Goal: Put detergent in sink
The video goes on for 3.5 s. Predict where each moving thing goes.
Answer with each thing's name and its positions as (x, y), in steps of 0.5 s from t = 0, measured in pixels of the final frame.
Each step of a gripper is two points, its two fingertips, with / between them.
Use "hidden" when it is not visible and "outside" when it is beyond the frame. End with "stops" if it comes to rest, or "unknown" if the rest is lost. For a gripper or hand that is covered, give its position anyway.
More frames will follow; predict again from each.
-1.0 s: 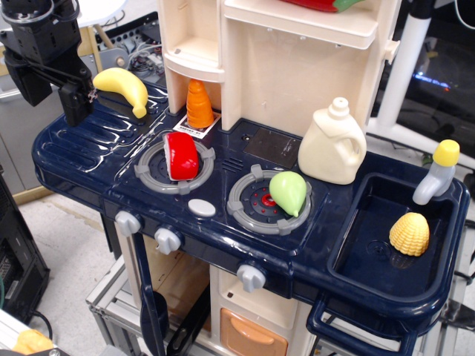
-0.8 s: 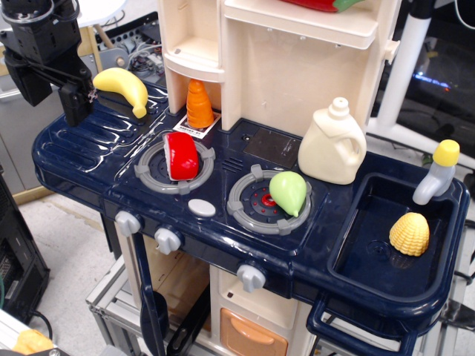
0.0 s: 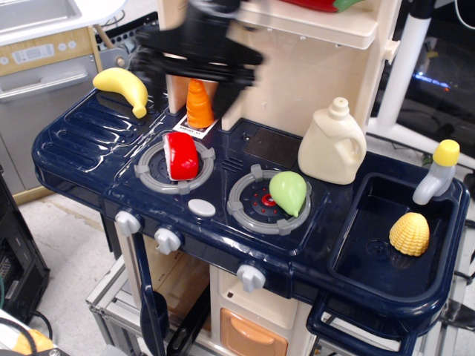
cream detergent bottle: (332, 144) (332, 144) (332, 144) (330, 145) (316, 148) (301, 129) (324, 102) (354, 102)
black robot gripper: (157, 104)/(220, 113) (268, 106)/(319, 102) (327, 111)/(364, 102) (325, 135)/(349, 120) (297, 161)/(321, 141) (292, 154)/(308, 139) (322, 131)/(337, 116) (358, 131)/(371, 116)

